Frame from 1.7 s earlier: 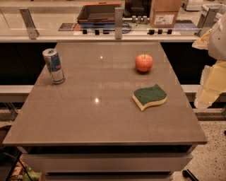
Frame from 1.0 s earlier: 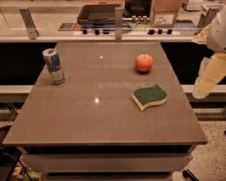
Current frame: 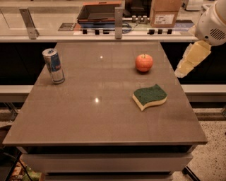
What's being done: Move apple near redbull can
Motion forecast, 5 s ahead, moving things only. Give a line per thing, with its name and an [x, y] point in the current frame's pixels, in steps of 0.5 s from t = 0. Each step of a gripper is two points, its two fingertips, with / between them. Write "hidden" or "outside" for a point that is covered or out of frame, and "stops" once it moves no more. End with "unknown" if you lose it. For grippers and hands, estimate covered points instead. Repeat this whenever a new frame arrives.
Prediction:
robot gripper: [178, 74]/[190, 31] [168, 76]/[182, 37] [158, 77]/[174, 43] [155, 75]/[172, 43] [152, 73]/[170, 43] [149, 71]/[168, 44] [145, 72]/[164, 47] [142, 73]/[160, 50] [139, 74]/[157, 51] [136, 73]/[151, 52] [133, 72]/[145, 55]

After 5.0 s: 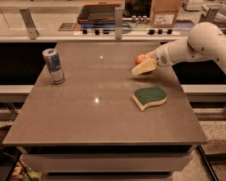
red apple: [144, 63] [142, 64] [141, 64] [141, 64] [141, 64] [141, 64] [135, 60] [126, 55] [118, 51] [107, 55] [97, 60]
robot gripper: [133, 72]/[145, 55] [133, 70]/[143, 57] [133, 69]/[142, 58] [133, 69]/[141, 58] [133, 69]/[141, 58] [133, 69]/[141, 58] [127, 66]/[136, 53] [119, 61]/[127, 47] [110, 58]/[119, 42] [100, 62]/[108, 46] [91, 68]/[98, 51]

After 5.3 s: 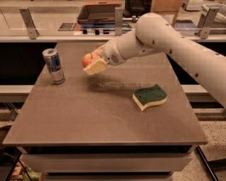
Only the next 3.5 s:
red apple: [92, 63] [87, 67] [82, 71] [77, 73] stops
robot gripper: [85, 71]/[92, 54] [81, 76]/[87, 59] [76, 81]/[82, 63] [71, 83]/[77, 65] [71, 83]/[77, 66] stops

